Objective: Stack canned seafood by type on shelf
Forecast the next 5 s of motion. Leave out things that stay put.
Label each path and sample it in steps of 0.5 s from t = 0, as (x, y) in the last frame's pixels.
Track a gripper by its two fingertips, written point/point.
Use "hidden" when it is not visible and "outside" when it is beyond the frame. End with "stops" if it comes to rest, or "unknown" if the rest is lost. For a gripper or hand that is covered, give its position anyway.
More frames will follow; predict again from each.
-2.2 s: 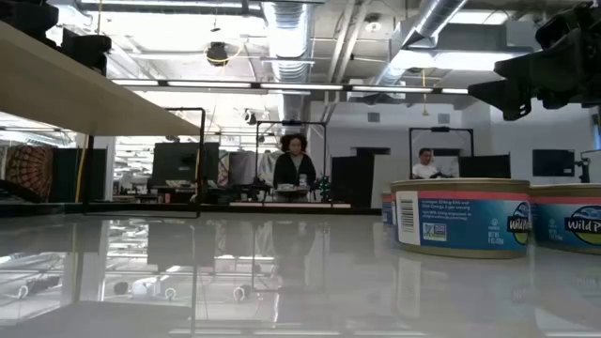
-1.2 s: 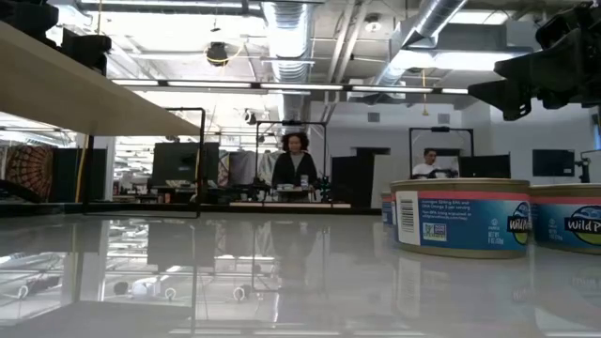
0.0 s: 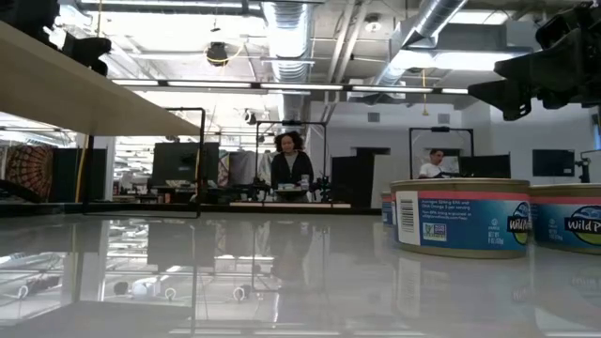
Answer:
blue and pink tuna can: (410, 208) (410, 208) (410, 208) (410, 208) (410, 208) (410, 208) (410, 208) (401, 208) (379, 208) (365, 208) (357, 208)
robot's left gripper: (104, 66)/(63, 41) (111, 25)/outside (121, 11)/outside (146, 17)/outside (163, 18)/(158, 5) (221, 42)/(219, 36) (247, 71)/(243, 65) (254, 62)/(250, 56) (228, 32)/(223, 26) (219, 38)/(214, 31) (214, 46)/(206, 35)
robot's right gripper: (491, 73)/(467, 92) (490, 74)/(467, 93) (490, 51)/(466, 81) (464, 85)/(461, 108) (436, 112)/(446, 128) (436, 151)/(450, 157) (454, 176)/(467, 177) (434, 179)/(440, 183) (426, 200)/(426, 192) (357, 173)/(360, 169) (352, 178)/(354, 181)

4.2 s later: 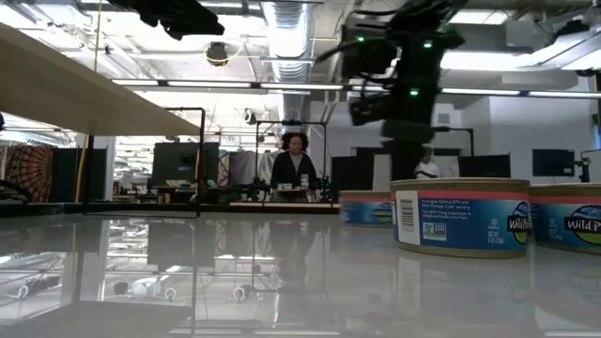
blue and pink tuna can: (370, 208) (362, 208) (354, 208) (347, 207) (347, 207) (348, 207) (353, 206) (377, 198) (390, 195) (396, 195) (396, 195)
robot's left gripper: (223, 35)/(218, 28) (216, 47)/(211, 39) (215, 49)/(207, 38) (239, 73)/(234, 66) (256, 55)/(252, 48) (273, 67)/(269, 63) (272, 59)/(269, 57) (268, 67)/(265, 66) (269, 65)/(267, 64) (268, 66)/(267, 64) (264, 74)/(261, 73)
robot's right gripper: (393, 196)/(394, 189) (352, 171)/(355, 174) (354, 181)/(355, 183) (359, 187)/(361, 189) (354, 184)/(355, 190) (359, 192)/(359, 197) (367, 206)/(368, 207) (371, 205)/(371, 206) (372, 146)/(371, 150) (387, 168)/(388, 166) (393, 155)/(394, 151)

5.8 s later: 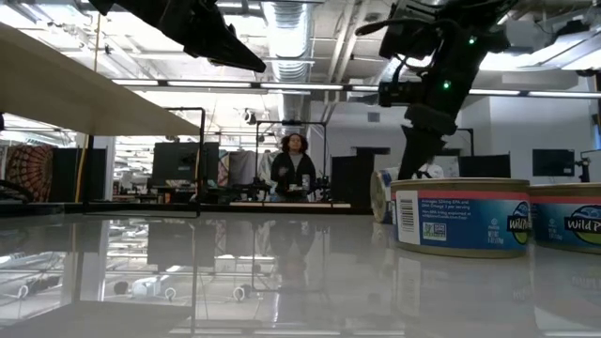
blue and pink tuna can: (393, 195) (391, 195) (388, 195) (388, 195) (388, 195) (388, 195) (388, 195) (389, 195) (368, 172) (338, 101) (334, 93)
robot's left gripper: (264, 75)/(260, 73) (263, 75)/(260, 74) (264, 73)/(262, 73) (262, 77)/(259, 77) (262, 79)/(258, 78) (261, 80)/(257, 79) (257, 85)/(253, 85) (258, 85)/(253, 85) (260, 81)/(250, 82) (297, 70)/(293, 72) (322, 88)/(316, 97)
robot's right gripper: (402, 179)/(405, 174) (390, 158)/(411, 159) (380, 136)/(408, 140) (350, 150)/(379, 144) (344, 164)/(379, 158) (361, 153)/(403, 146) (367, 181)/(410, 176) (367, 196)/(396, 192) (366, 169)/(379, 161) (341, 106)/(348, 96) (338, 97)/(344, 87)

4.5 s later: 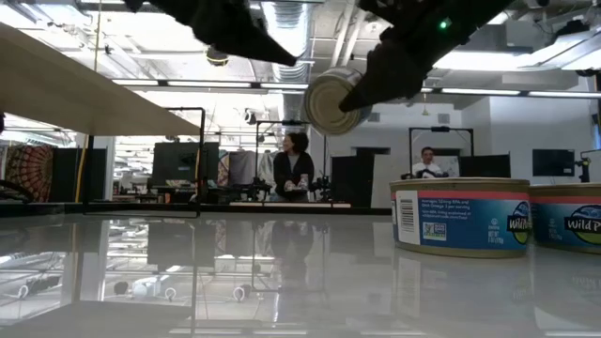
blue and pink tuna can: (338, 101) (334, 93) (325, 78) (312, 60) (234, 27) (198, 44) (162, 61) (133, 74) (133, 72) (131, 69) (132, 74)
robot's left gripper: (297, 70)/(293, 72) (322, 88)/(316, 97) (322, 85)/(314, 94) (308, 67)/(302, 76) (233, 29)/(224, 38) (164, 56)/(155, 65) (128, 71)/(116, 79) (131, 82)/(112, 96) (118, 95)/(95, 106) (118, 90)/(95, 96) (121, 85)/(96, 90)
robot's right gripper: (341, 106)/(348, 96) (338, 97)/(344, 87) (331, 84)/(336, 73) (333, 58)/(340, 46) (356, 64)/(365, 52) (350, 70)/(364, 62) (342, 58)/(360, 55) stops

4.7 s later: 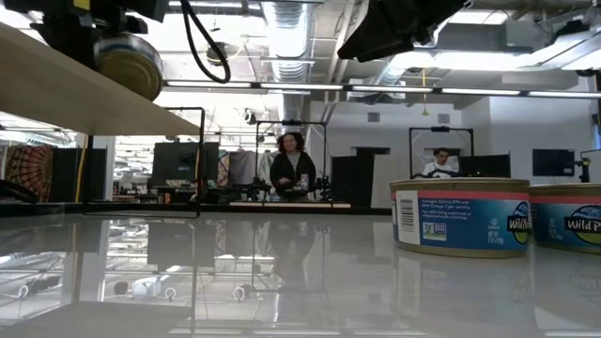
blue and pink tuna can: (129, 68) (134, 78) (139, 88) (139, 88) (139, 88) (139, 88) (128, 90) (123, 91) stops
robot's left gripper: (111, 92)/(85, 96) (118, 81)/(93, 84) (113, 81)/(86, 81) (137, 60)/(115, 61) (196, 51)/(184, 52) (212, 76)/(199, 79) (191, 90)/(177, 96) (224, 63)/(210, 59) (295, 41)/(276, 25) (319, 43)/(306, 32) (324, 46)/(314, 37)
robot's right gripper: (340, 56)/(358, 58) (336, 51)/(355, 53) (307, 69)/(325, 76) (307, 71)/(325, 76) (305, 68)/(324, 73) (305, 69)/(324, 73) (305, 68)/(324, 73) (335, 70)/(345, 79) (399, 144)/(400, 142) (443, 157)/(453, 158) (464, 173)/(478, 175)

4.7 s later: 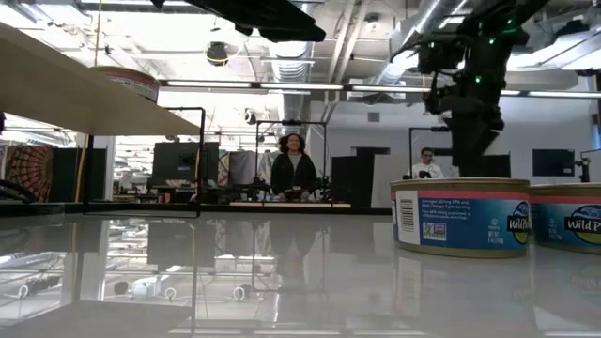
robot's left gripper: (322, 45)/(312, 38) (322, 48)/(309, 35) (309, 38)/(292, 26) (272, 32)/(258, 22) (268, 32)/(256, 21) (267, 34)/(256, 24) (264, 40)/(252, 33) (266, 34)/(248, 29) (268, 32)/(251, 29) (271, 31)/(262, 28) (271, 31)/(261, 28)
robot's right gripper: (458, 168)/(468, 170) (466, 175)/(481, 179) (476, 192)/(493, 197) (430, 175)/(445, 189) (446, 185)/(463, 191) (451, 199)/(462, 203) (461, 204)/(461, 204) (470, 209)/(470, 209) (475, 200)/(476, 200) (458, 162)/(470, 165) (438, 174)/(465, 170)

